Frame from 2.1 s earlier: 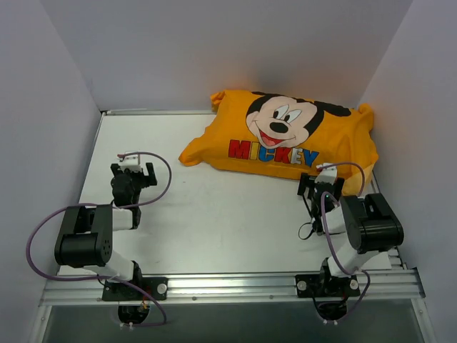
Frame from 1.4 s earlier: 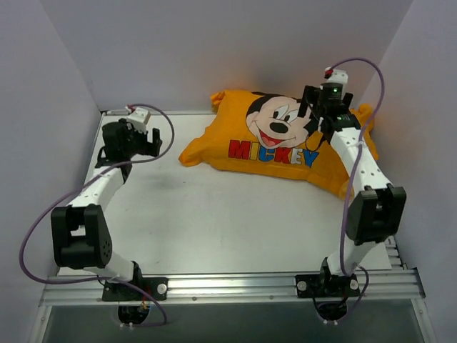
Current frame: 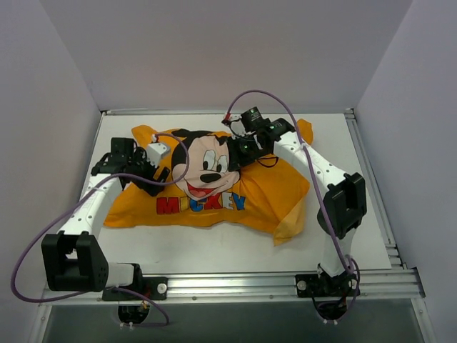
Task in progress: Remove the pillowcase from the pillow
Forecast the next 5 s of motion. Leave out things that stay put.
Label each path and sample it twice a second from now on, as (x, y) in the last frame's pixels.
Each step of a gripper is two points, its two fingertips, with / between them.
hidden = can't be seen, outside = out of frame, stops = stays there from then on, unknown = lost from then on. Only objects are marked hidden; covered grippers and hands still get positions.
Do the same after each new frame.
orange Mickey pillowcase: (213, 182) (205, 178) (149, 146) (121, 115) (157, 159) (169, 176) (172, 184) (173, 183) (171, 184) (181, 176) (191, 168)
robot's left gripper: (146, 175)/(164, 189) (153, 186)/(153, 186) (100, 98)/(100, 98) (171, 104)/(172, 104) (222, 189)/(227, 214) (209, 173)/(213, 201) (120, 155)/(143, 163) (118, 177)/(118, 177) (114, 177)/(114, 177) (152, 178)/(152, 178) (175, 153)/(188, 176)
robot's right gripper: (230, 170)/(230, 170) (230, 168)/(233, 167) (232, 156)/(249, 157) (154, 171)/(168, 173) (271, 141)/(287, 150) (244, 157)/(264, 159) (239, 186)/(242, 187) (267, 179)/(278, 183) (236, 189)/(249, 191) (259, 160)/(259, 160) (257, 110)/(273, 116)

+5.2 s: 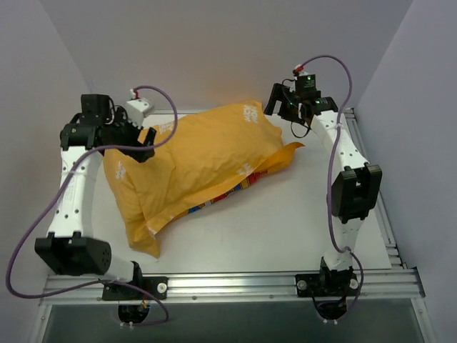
orange Mickey pillowcase: (194, 166) (190, 167) (191, 173) (184, 182) (181, 184) (180, 177) (180, 171) (179, 168) (177, 166) (177, 168) (176, 172)
robot's left gripper: (135, 141)/(155, 154) (120, 156)/(132, 159) (169, 203)/(169, 203) (190, 182)/(197, 202) (188, 191)/(191, 199) (182, 180)/(182, 180) (177, 169)/(177, 169) (194, 149)/(194, 149) (195, 150)/(195, 150) (187, 156)/(187, 156) (180, 158)/(190, 166)
robot's right gripper: (263, 112)/(284, 118) (233, 177)/(251, 181) (213, 128)/(214, 129) (224, 111)/(240, 116) (238, 182)/(257, 184) (250, 220)/(251, 220) (272, 128)/(272, 128) (213, 166)/(234, 166) (219, 188)/(233, 190) (247, 191)/(247, 191) (251, 191)/(251, 191)

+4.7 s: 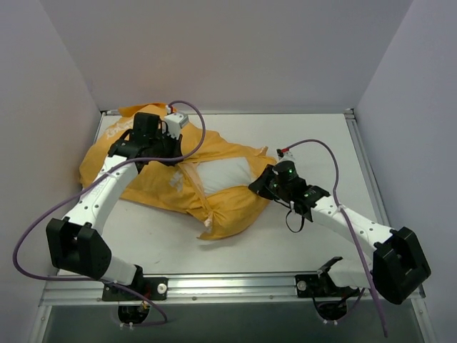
orange Mickey pillowcase: (176, 169) (175, 174) (175, 174) (176, 174) (176, 174) (177, 174) (178, 171) (172, 184) (162, 188) stops
white pillow: (181, 171) (179, 171) (179, 171) (179, 171) (179, 171) (179, 170) (181, 167) (177, 182) (167, 184) stops
robot's left gripper: (182, 158)/(182, 158) (205, 165)/(216, 185) (251, 178)/(252, 191) (234, 169)/(239, 188) (234, 178)/(234, 179) (234, 178)/(234, 179) (226, 171)/(226, 171) (218, 183)/(218, 183) (223, 169)/(227, 185) (234, 166)/(242, 187) (234, 184)/(235, 185)
robot's right gripper: (251, 188)/(251, 188) (250, 190)/(250, 190) (248, 190)/(249, 190) (249, 192)/(249, 192) (252, 194)/(259, 196) (251, 181)/(254, 182) (276, 183)/(276, 183) (273, 172)/(273, 172) (258, 182)/(258, 182) (258, 182)/(258, 182) (262, 178)/(262, 178)

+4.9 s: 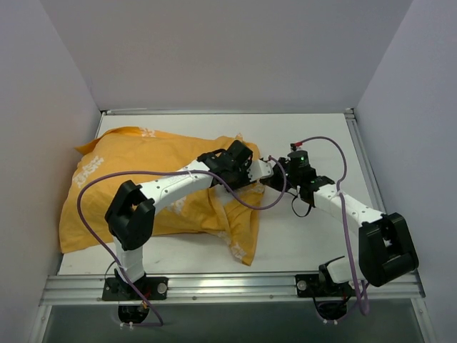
orange Mickey pillowcase: (160, 187) (162, 194) (164, 206) (154, 206) (158, 208) (144, 212) (143, 212) (142, 212) (144, 210) (142, 207) (139, 205)
white pillow: (166, 184) (166, 190) (167, 199) (158, 198) (162, 203) (148, 207) (146, 208) (146, 208) (150, 201) (150, 196) (149, 194)
robot's left gripper: (235, 180)/(237, 187) (231, 187)/(231, 187) (224, 184)/(224, 185) (207, 164)/(207, 165) (217, 194)/(217, 195) (212, 199)/(212, 200) (212, 200)/(212, 200) (211, 200)/(211, 201) (206, 186)/(206, 187) (201, 167)/(202, 167) (205, 154)/(205, 155)
robot's right gripper: (261, 181)/(261, 181) (260, 162)/(260, 162) (251, 167)/(251, 167) (246, 170)/(246, 170) (255, 167)/(255, 167) (247, 141)/(263, 140) (219, 168)/(230, 165) (229, 163)/(231, 163) (234, 170)/(234, 170) (232, 175)/(234, 175) (232, 159)/(247, 158)

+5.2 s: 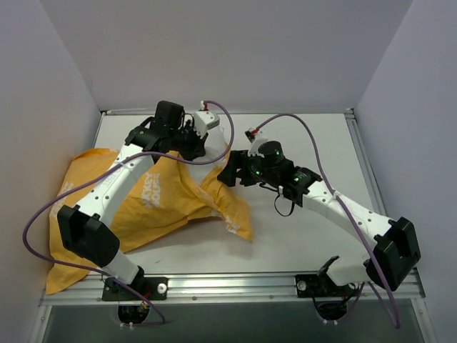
orange Mickey pillowcase: (139, 205) (138, 203) (137, 196) (135, 200) (135, 202) (134, 202) (132, 200) (131, 197) (140, 193) (161, 186) (175, 185)
white pillow: (149, 193) (148, 190) (147, 184) (148, 188) (150, 190) (148, 190) (146, 188) (146, 187) (154, 185) (175, 178) (191, 177)
robot's left gripper: (204, 152)/(205, 153) (201, 146)/(202, 146) (187, 118)/(188, 118) (201, 139)/(202, 139) (206, 142)/(206, 142) (206, 143)/(206, 144) (205, 140)/(206, 141) (196, 129)/(212, 143) (116, 175)/(138, 186) (60, 207)/(86, 211) (96, 243)/(116, 247)
robot's right gripper: (219, 177)/(234, 174) (227, 185)/(227, 185) (233, 203)/(233, 203) (235, 160)/(254, 162) (203, 175)/(224, 176) (200, 178)/(218, 179) (196, 175)/(200, 175) (202, 181)/(204, 181) (204, 179)/(206, 179) (240, 165)/(242, 166) (247, 166)/(249, 167)

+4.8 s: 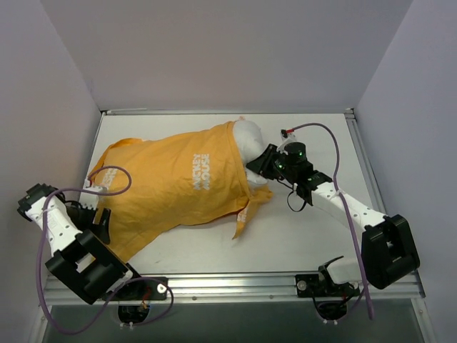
orange Mickey pillowcase: (175, 185) (176, 186) (185, 182) (195, 186) (199, 188) (197, 189) (186, 206) (186, 205) (186, 204) (172, 188) (154, 209)
white pillow: (190, 177) (192, 177) (216, 174) (236, 174) (248, 166) (250, 161) (225, 186) (225, 186) (225, 186) (228, 177) (197, 205)
robot's left gripper: (89, 237)/(110, 242) (108, 245)/(108, 245) (84, 227)/(84, 227) (82, 231)/(82, 231) (83, 235)/(83, 235) (81, 235)/(81, 235) (95, 205)/(114, 214) (93, 239)/(108, 254) (98, 236)/(110, 245) (61, 211)/(61, 211) (73, 212)/(73, 212)
robot's right gripper: (247, 166)/(249, 167) (250, 165)/(252, 165) (285, 160)/(286, 161) (319, 145)/(320, 146) (339, 120)/(340, 122) (350, 99)/(351, 101) (314, 129)/(315, 130) (314, 128)/(316, 129) (315, 131)/(316, 132) (343, 125)/(344, 126) (301, 141)/(302, 141)

